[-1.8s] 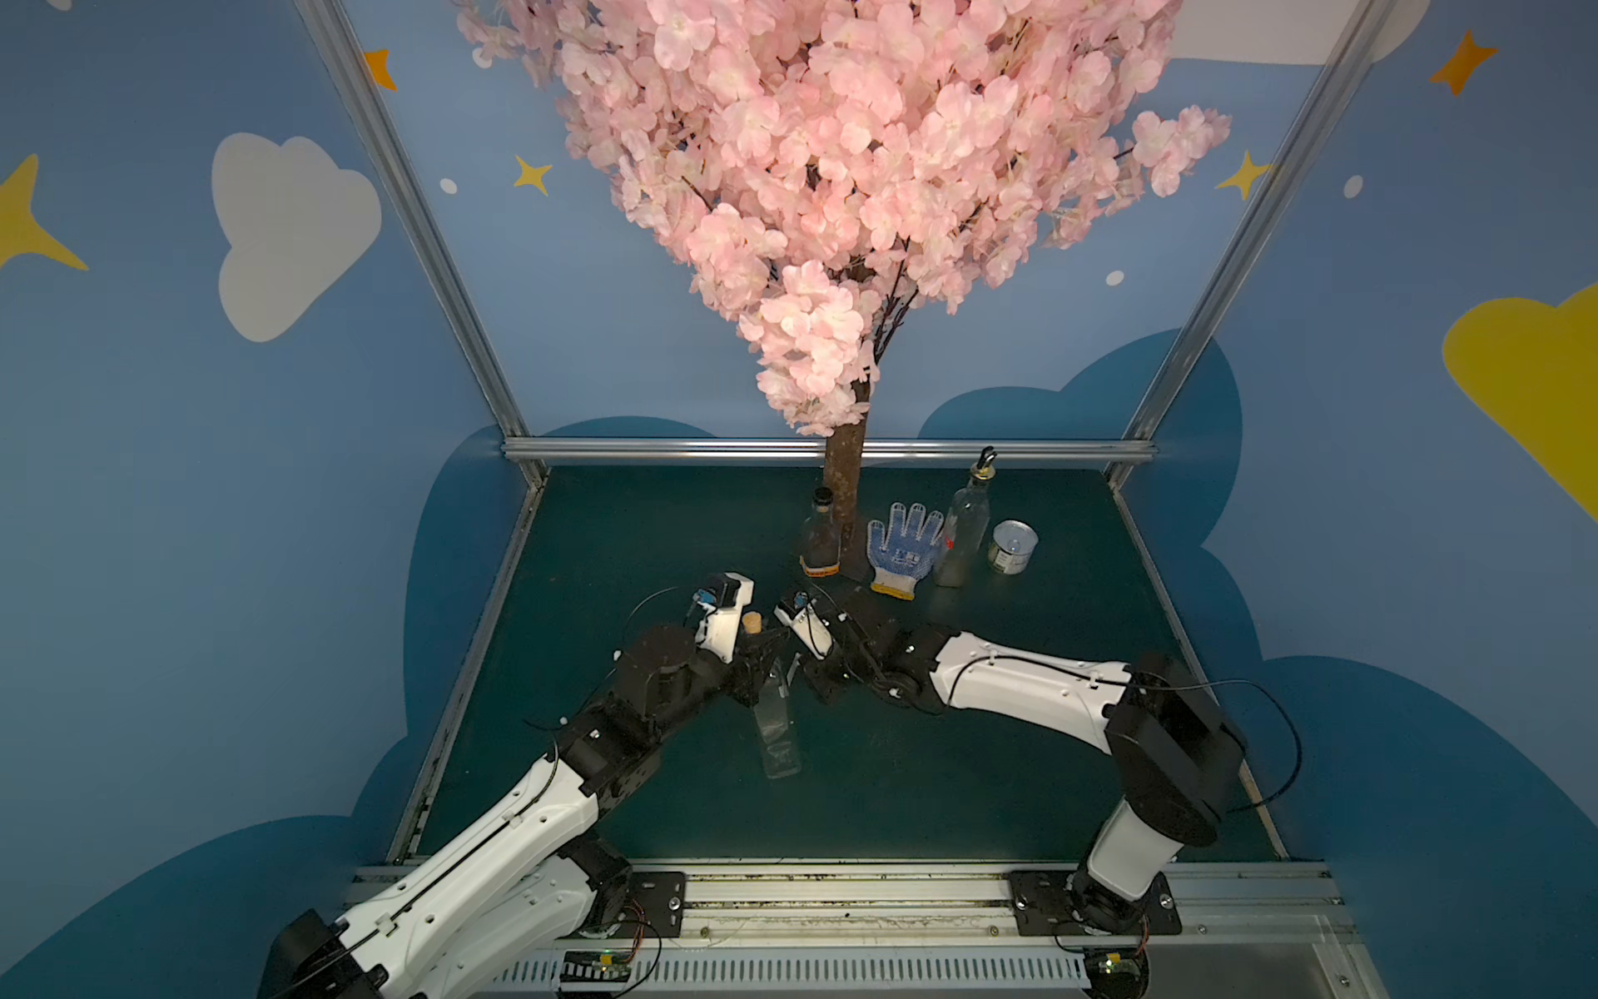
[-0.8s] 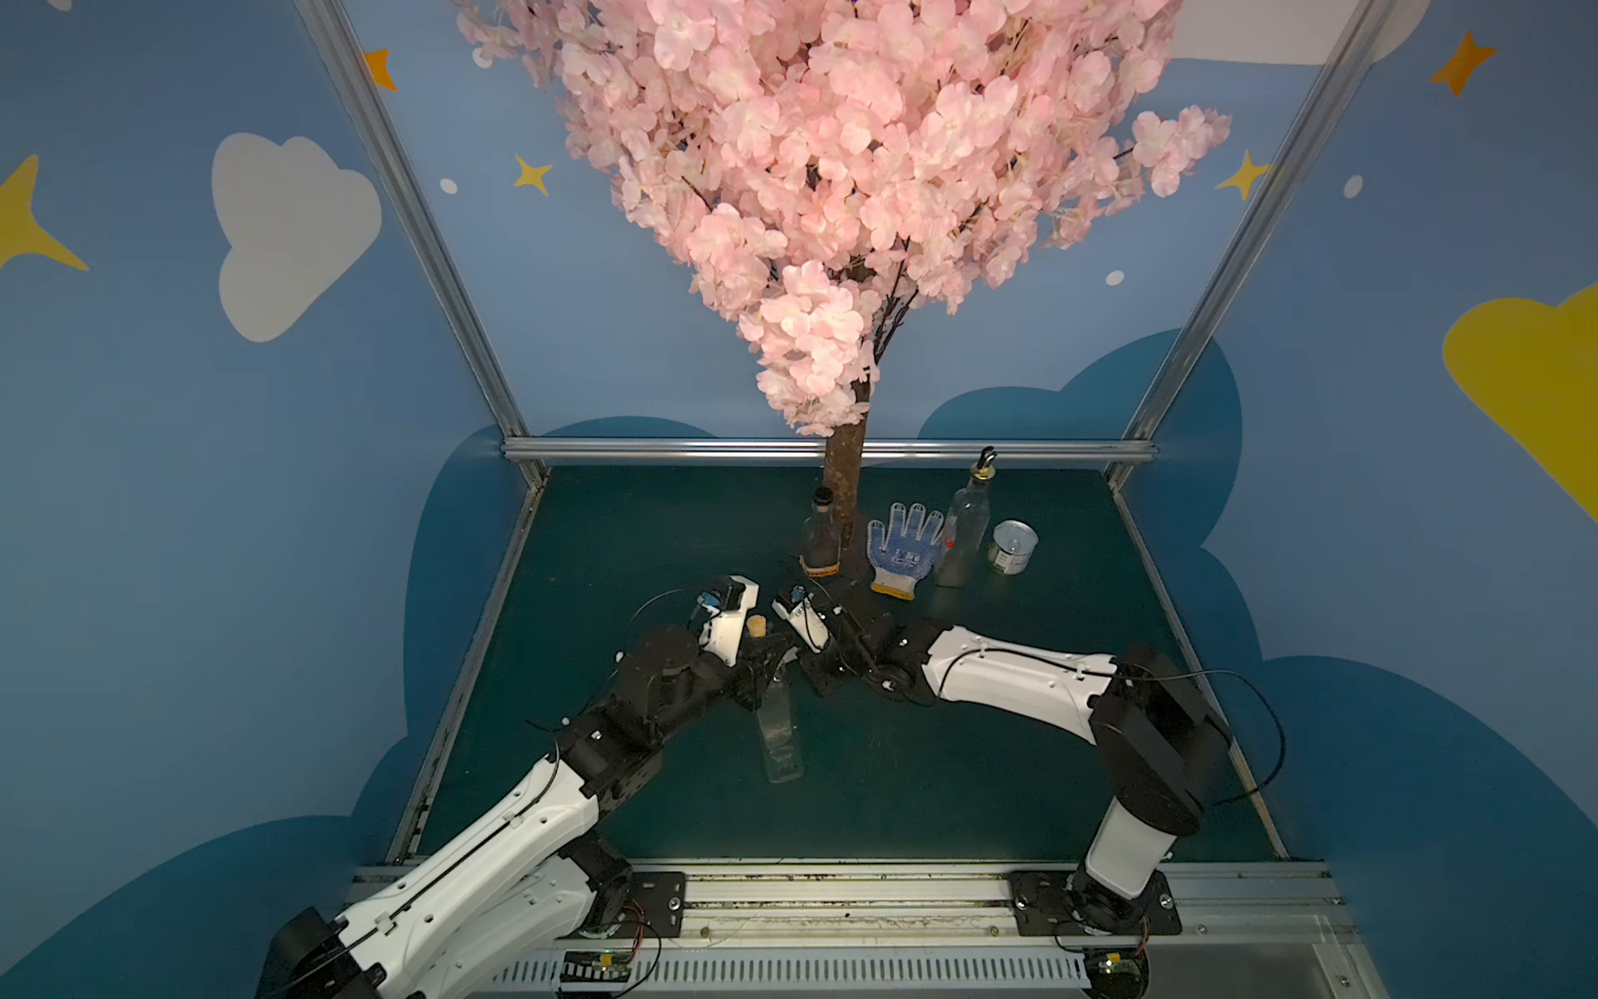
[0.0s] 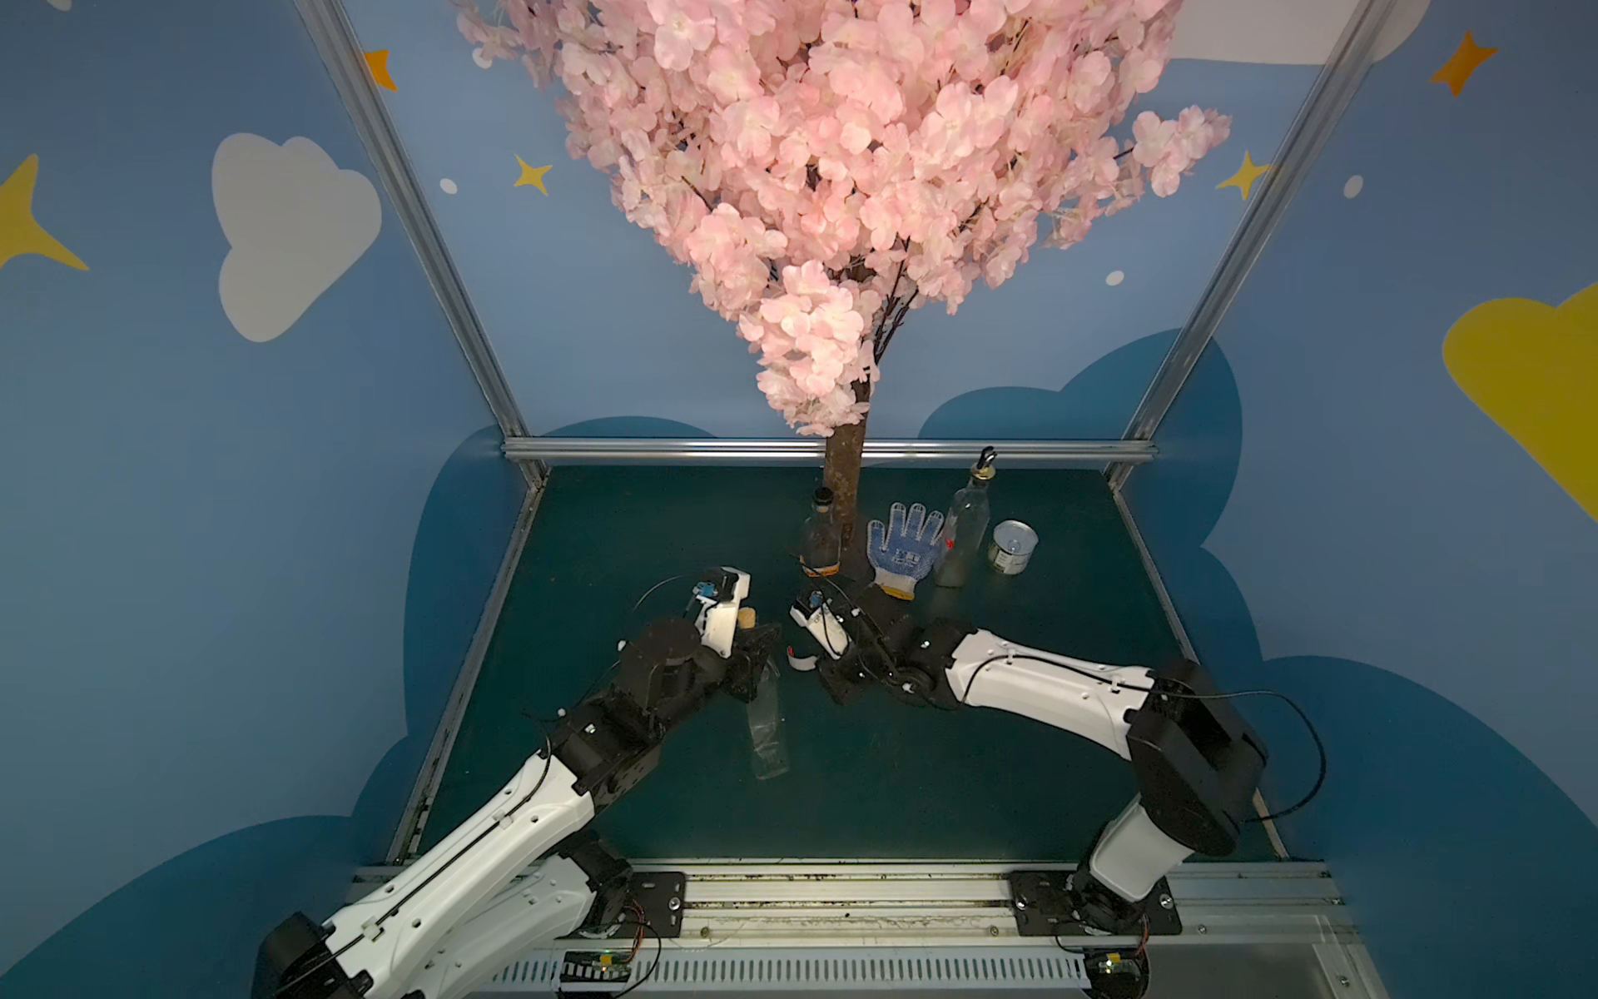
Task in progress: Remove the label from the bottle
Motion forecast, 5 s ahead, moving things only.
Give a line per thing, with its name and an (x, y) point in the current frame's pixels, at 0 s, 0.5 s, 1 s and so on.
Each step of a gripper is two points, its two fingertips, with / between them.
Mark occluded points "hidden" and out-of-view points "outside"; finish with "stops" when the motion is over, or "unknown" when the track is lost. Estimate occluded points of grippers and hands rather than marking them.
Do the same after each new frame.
clear glass bottle with cork: (762, 709) (755, 657) (748, 605) (730, 552) (725, 542) stops
red and white label: (802, 662) (803, 677) (804, 691) (808, 694) (810, 693) (811, 692) (808, 689) (802, 686) (798, 684) (796, 686) (799, 698)
left gripper: (767, 649)/(747, 667) (760, 603)/(745, 621) (753, 556)/(744, 576) (738, 507)/(732, 525) (731, 497)/(726, 514) (727, 497)/(722, 514) (712, 493)/(715, 529) (712, 541)/(719, 583) (766, 652)/(770, 681) (799, 669)/(799, 692) (797, 687)/(795, 703)
right gripper: (814, 669)/(819, 659) (815, 685)/(820, 675) (816, 701)/(821, 691) (820, 704)/(825, 694) (822, 703)/(828, 693) (824, 702)/(829, 692) (820, 701)/(825, 691) (815, 698)/(820, 688) (810, 696)/(814, 686) stops

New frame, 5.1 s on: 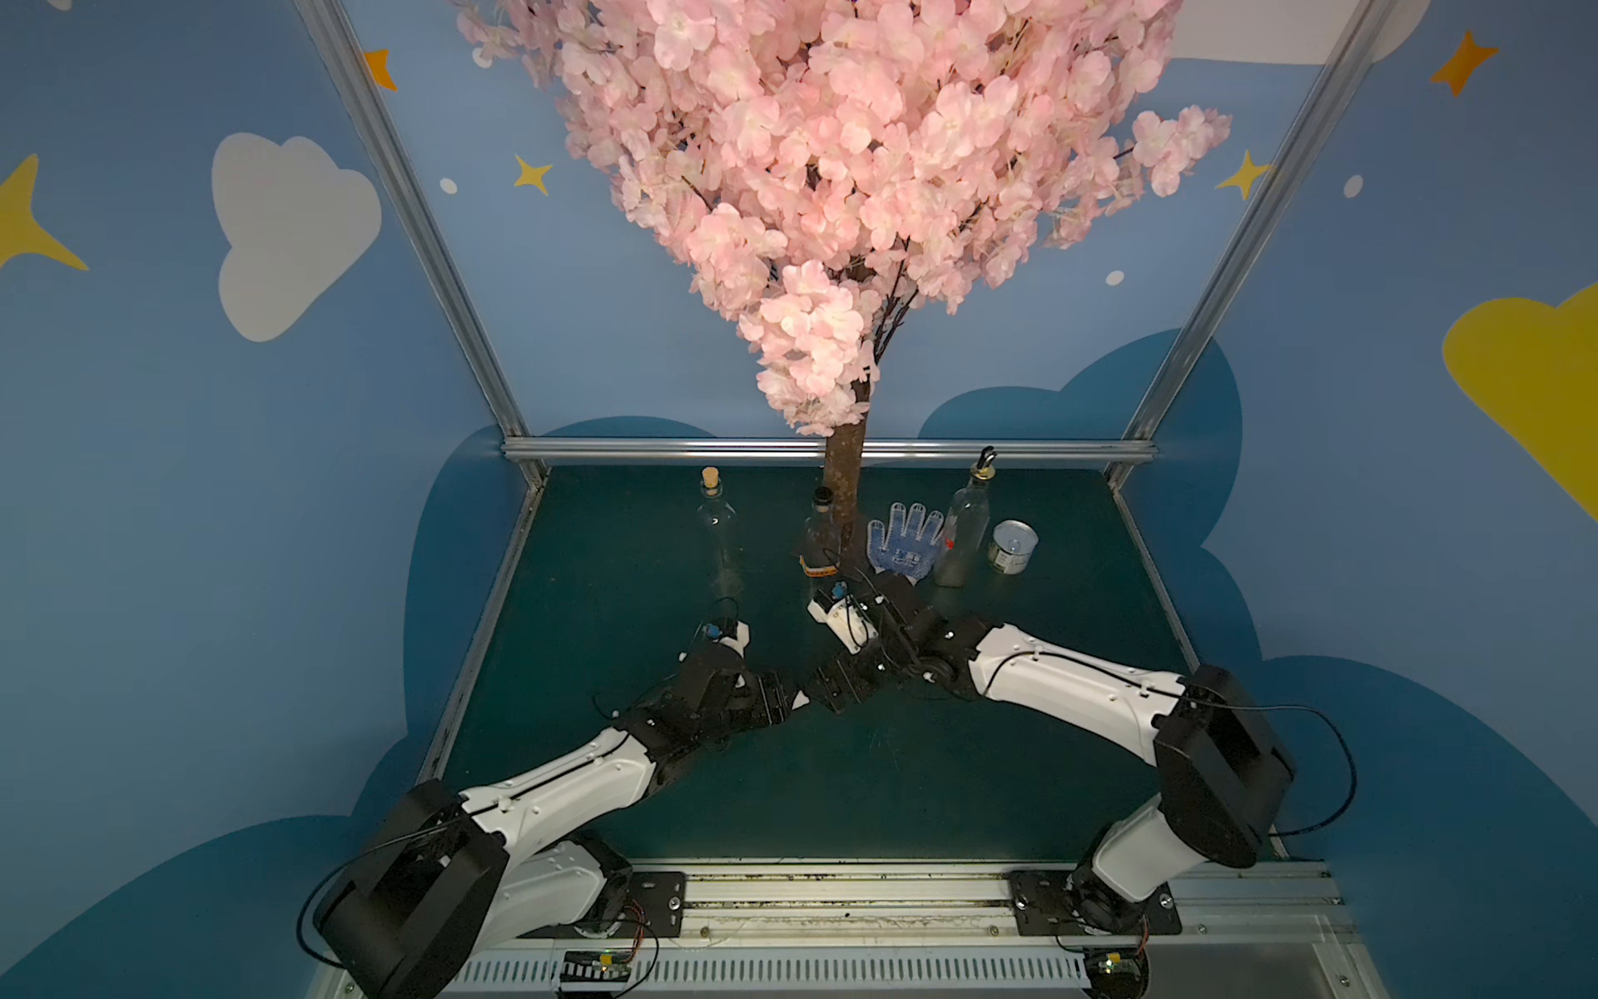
red and white label: (799, 699) (807, 694) (814, 687) (802, 704) (804, 694) hidden (756, 704) stops
left gripper: (796, 689)/(794, 704) (791, 684)/(789, 699) (799, 682)/(799, 697) (794, 692)/(794, 707) (802, 684)/(802, 699) (794, 674)/(796, 702) (810, 626)/(813, 657) (837, 573)/(836, 605) (838, 528)/(835, 559) (832, 507)/(825, 528) (827, 505)/(817, 522)
right gripper: (804, 697)/(804, 684) (814, 694)/(811, 679) (814, 697)/(807, 677) (831, 684)/(824, 664) (809, 707)/(804, 687) (846, 697)/(839, 667) (864, 688)/(851, 656) (883, 684)/(868, 652) stops

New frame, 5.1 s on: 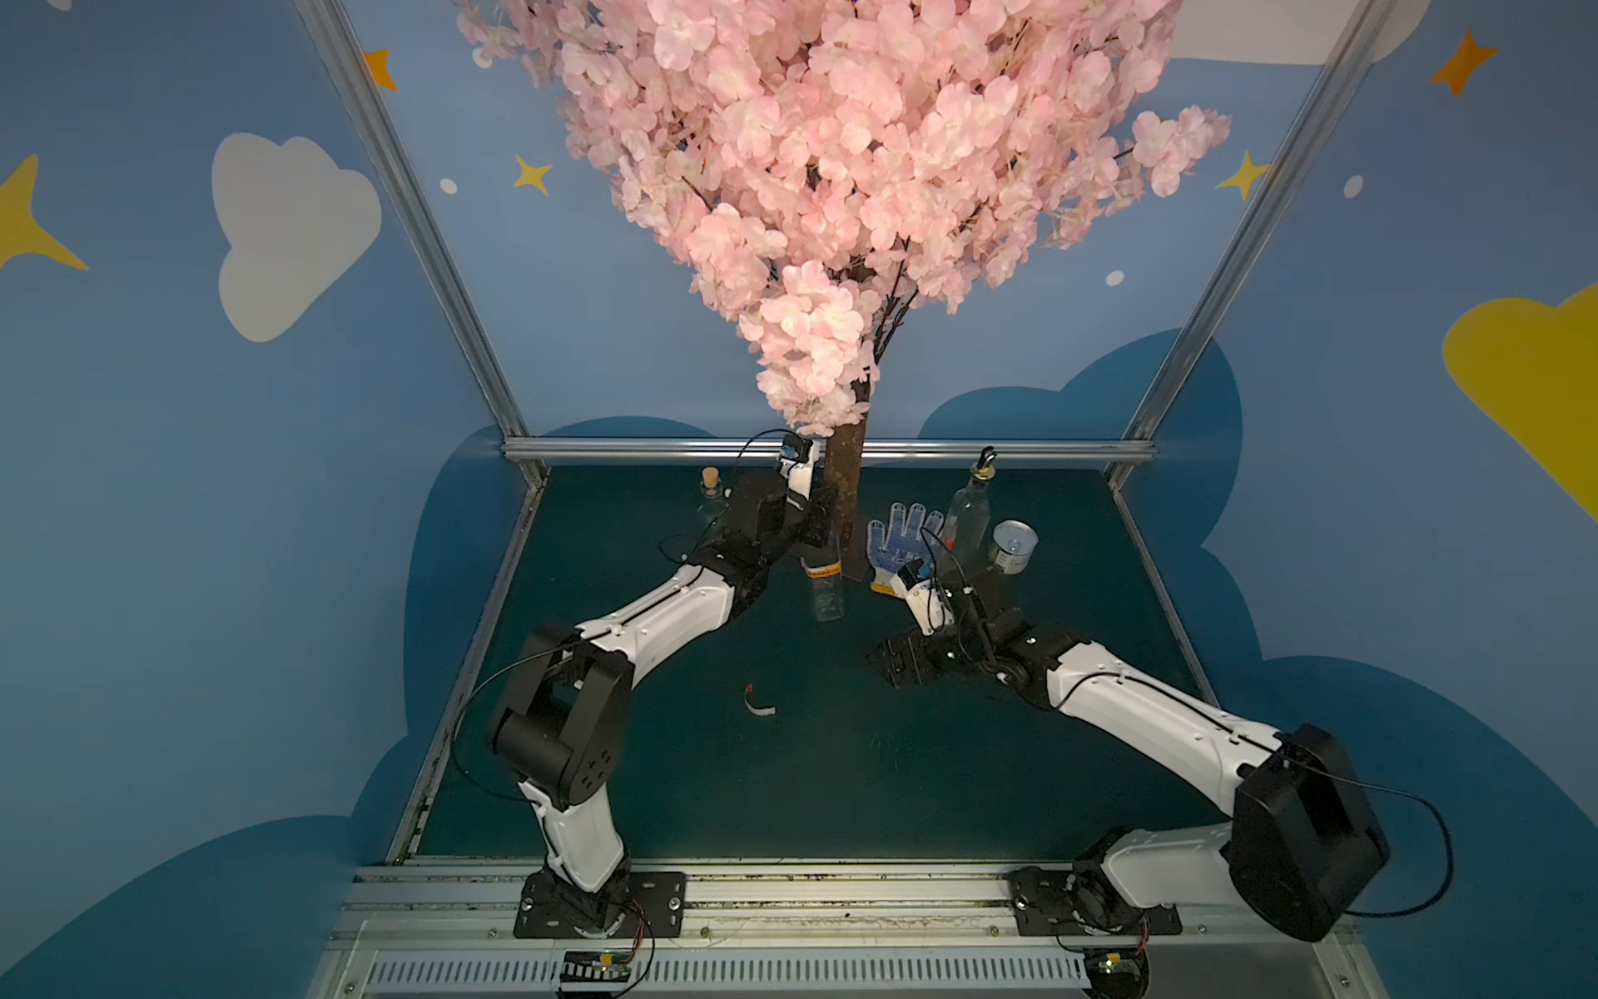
clear bottle with black cap: (822, 562) (819, 592) (827, 615) (829, 617) (830, 620) (842, 633) (844, 637) (843, 639) (840, 637) (827, 649) (825, 654)
orange and white label: (822, 569) (819, 594) (827, 620) (831, 622) (832, 625) (845, 640) (846, 642) (845, 641) (842, 640) stops
left gripper: (826, 504)/(816, 522) (809, 527)/(796, 539) (799, 545)/(786, 560) (796, 547)/(784, 562) (797, 549)/(784, 565) (805, 549)/(791, 567) (814, 553)/(795, 572) (818, 554)/(795, 574) (815, 552)/(792, 572) (801, 569)/(781, 587) (796, 581)/(780, 596)
right gripper: (884, 684)/(869, 654) (866, 692)/(854, 664) (849, 691)/(836, 669) (844, 687)/(834, 664) (850, 688)/(839, 665) (867, 707)/(839, 678) (866, 708)/(834, 682) (863, 706)/(830, 683) (860, 702)/(827, 680) (859, 708)/(830, 683) (865, 716)/(835, 686)

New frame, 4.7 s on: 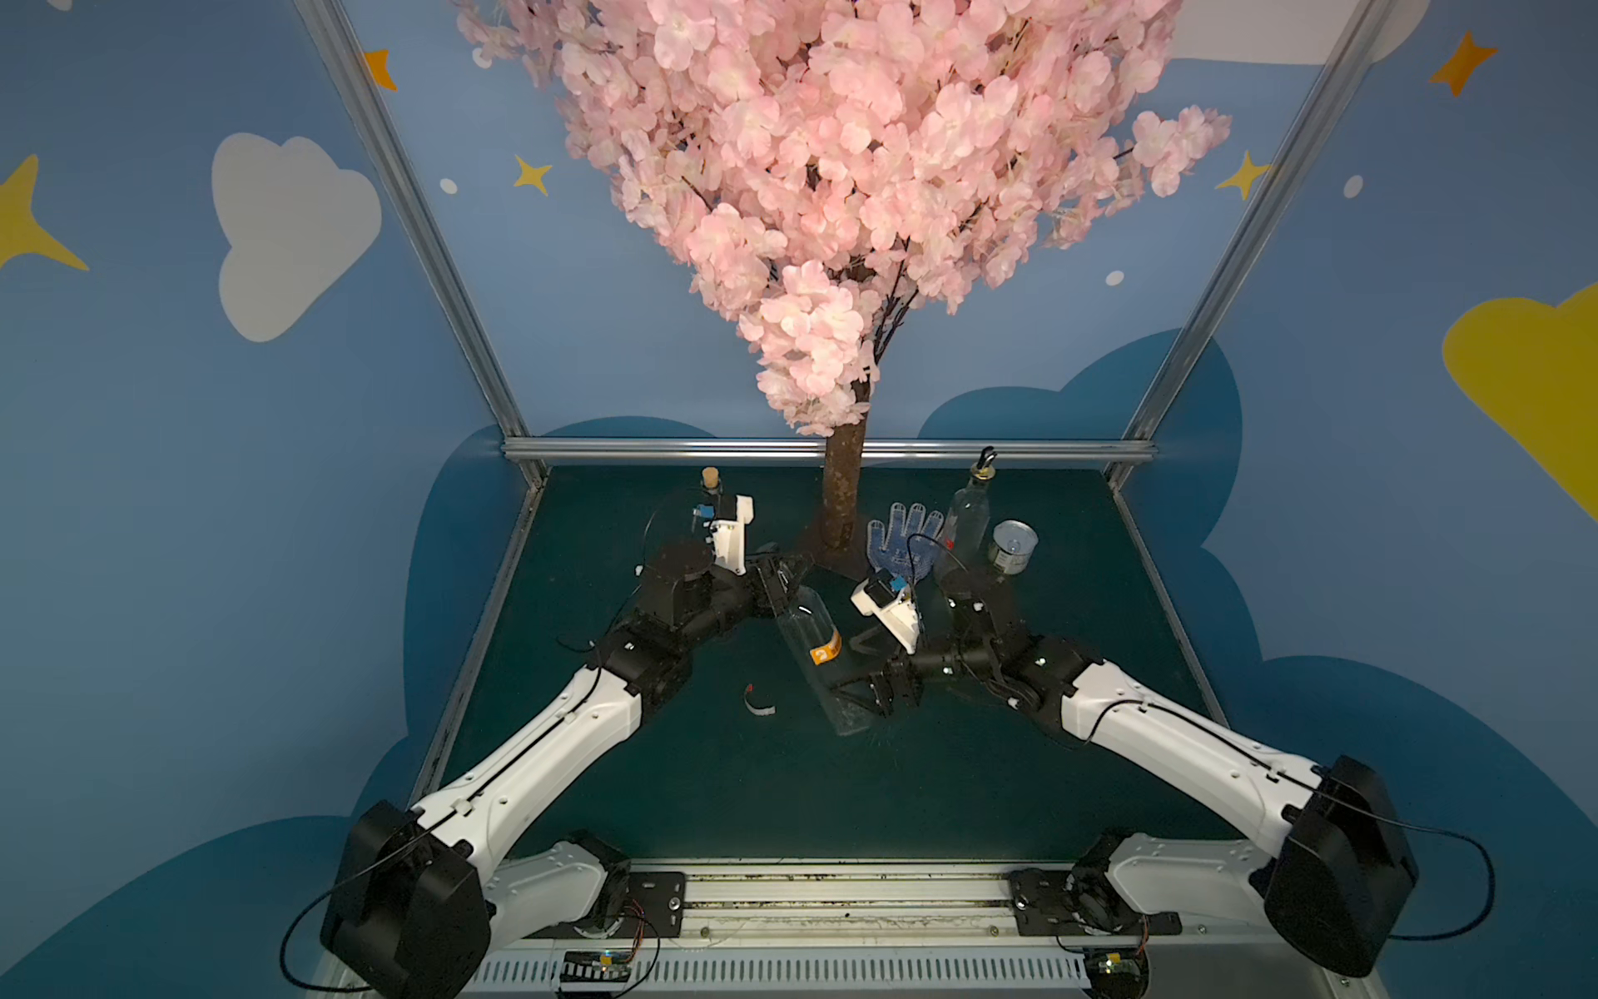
clear bottle with black cap: (822, 654) (826, 654) (825, 652) (830, 640) (831, 634) (834, 642) (836, 650) (834, 656) (826, 677) (826, 688) (826, 694)
left gripper: (794, 577)/(776, 594) (795, 581)/(781, 596) (791, 578)/(776, 593) (789, 574)/(774, 589) (789, 572)/(774, 587) (792, 574)/(777, 589) (795, 577)/(780, 592) (796, 581)/(780, 596) (795, 596)/(778, 611) (801, 604)/(783, 619) (804, 609)/(787, 624)

